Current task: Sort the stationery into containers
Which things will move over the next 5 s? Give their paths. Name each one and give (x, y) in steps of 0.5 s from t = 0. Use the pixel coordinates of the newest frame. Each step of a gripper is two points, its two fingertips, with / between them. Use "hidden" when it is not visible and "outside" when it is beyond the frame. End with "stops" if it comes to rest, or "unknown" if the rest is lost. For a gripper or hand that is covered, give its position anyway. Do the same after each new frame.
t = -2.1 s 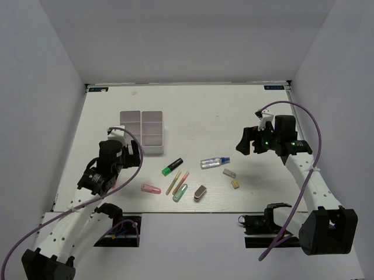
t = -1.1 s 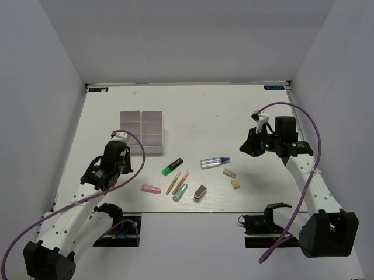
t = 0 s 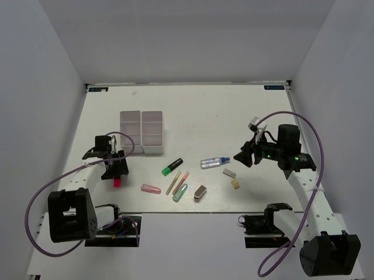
black highlighter with pink cap: (117, 176) (115, 176) (112, 176) hidden hidden hidden hidden (113, 105) (122, 104) (128, 106) (130, 106)
robot's left gripper: (113, 177)/(126, 173) (110, 177)/(117, 176) (110, 176)/(115, 175) (120, 143)/(125, 142) (133, 108)/(138, 108) (131, 98)/(136, 99) (127, 108)/(132, 108) (113, 111)/(118, 109) (121, 104)/(125, 103) (126, 104)/(130, 104) (129, 106)/(133, 106)

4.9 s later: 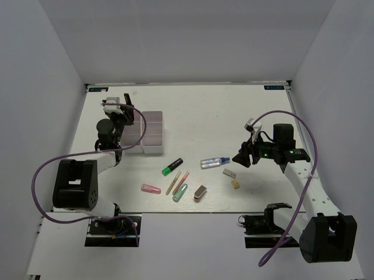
black highlighter with pink cap: (130, 106) (130, 108) (130, 108) (129, 108) (129, 110) (132, 117) (135, 118) stops
robot's left gripper: (128, 105)/(133, 105) (129, 107)/(133, 107) (128, 107)/(133, 108) (127, 107)/(132, 108) (127, 110)/(132, 110) (126, 112)/(133, 113) (123, 109)/(132, 109) (178, 138)/(186, 145) (171, 162)/(180, 173) (174, 160)/(182, 170) (175, 159)/(181, 165)
robot's right gripper: (233, 158)/(239, 151) (233, 159)/(239, 152) (233, 160)/(239, 153) (233, 160)/(239, 153) (233, 160)/(239, 153) (233, 160)/(239, 153) (233, 160)/(239, 153) (231, 165)/(235, 156) (231, 167)/(234, 160) stops

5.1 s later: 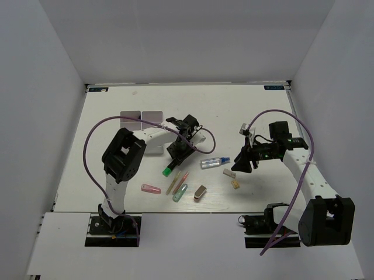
black highlighter with green cap: (172, 167) (169, 153) (165, 135) (135, 111) (128, 108) (128, 111) (128, 114) hidden hidden (127, 118) (127, 118)
robot's left gripper: (175, 158)/(180, 164) (176, 160)/(179, 163) (163, 123)/(168, 125) (127, 102)/(132, 101) (121, 102)/(126, 101) (121, 102)/(126, 101) (122, 109)/(127, 107) (116, 112)/(132, 108) (131, 117)/(143, 116) (131, 166)/(147, 166) (126, 163)/(142, 164)
robot's right gripper: (231, 168)/(234, 161) (230, 171)/(235, 159) (231, 167)/(234, 158) (231, 168)/(235, 156) (231, 168)/(235, 155) (231, 169)/(235, 156) (231, 169)/(235, 156) (231, 169)/(235, 156) (232, 169)/(232, 154) (219, 168)/(213, 153) (208, 165)/(202, 152)

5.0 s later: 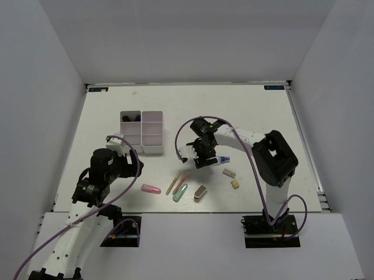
clear bottle with blue cap: (214, 162) (213, 161) (199, 150) (167, 116) (153, 106) (150, 105) (151, 108) (149, 112) (147, 117) stops
robot's left gripper: (126, 163)/(142, 164) (124, 162)/(141, 163) (122, 162)/(139, 162) (116, 161)/(134, 161) (112, 161)/(131, 160) (113, 161)/(132, 160) (114, 161)/(133, 160) (114, 161)/(133, 160) (127, 160)/(131, 160) (132, 182)/(146, 173) (140, 185)/(150, 175)
robot's right gripper: (208, 165)/(202, 152) (212, 164)/(210, 160) (196, 155)/(195, 149) (160, 117)/(162, 111) (147, 104)/(149, 100) (146, 106)/(149, 101) (147, 109)/(149, 105) (147, 116)/(150, 109) (149, 116)/(152, 106) (197, 140)/(197, 140) (216, 158)/(218, 155)

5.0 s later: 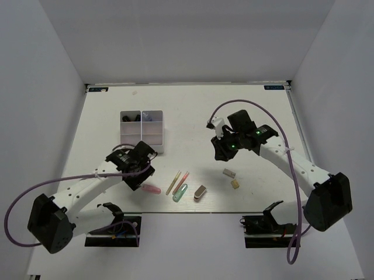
translucent pink case: (151, 189) (151, 189) (151, 189) (151, 189) (145, 165) (136, 123) hidden hidden hidden (131, 130) (131, 130)
robot's left gripper: (139, 185)/(150, 175) (142, 190)/(149, 182) (145, 189)/(149, 185) (146, 189)/(149, 185) (146, 158)/(151, 154) (132, 117)/(137, 116) (134, 110)/(139, 110) (128, 118)/(133, 119) (127, 121)/(132, 121) (126, 118)/(131, 118) (176, 160)/(186, 164)
robot's right gripper: (216, 158)/(218, 155) (219, 154)/(221, 151) (221, 153)/(224, 150) (222, 151)/(225, 149) (222, 152)/(226, 148) (222, 153)/(226, 150) (221, 155)/(224, 152) (220, 158)/(224, 155) (218, 163)/(224, 157) (221, 161)/(221, 161) (224, 161)/(225, 159)

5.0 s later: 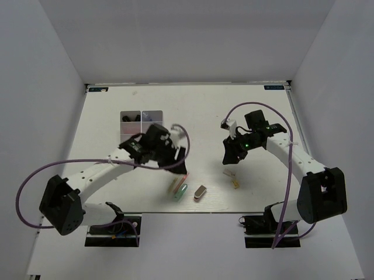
translucent green case: (180, 193) hidden hidden hidden hidden hidden hidden hidden hidden hidden (128, 119)
robot's left gripper: (177, 168)/(186, 172) (178, 196)/(182, 201) (175, 191)/(181, 197) (177, 191)/(184, 198) (174, 189)/(181, 195) (177, 192)/(183, 198) (177, 194)/(183, 199) (180, 196)/(184, 199) (175, 189)/(179, 192) (140, 142)/(145, 142) (129, 126)/(133, 127)
robot's right gripper: (223, 163)/(227, 158) (226, 161)/(228, 158) stops

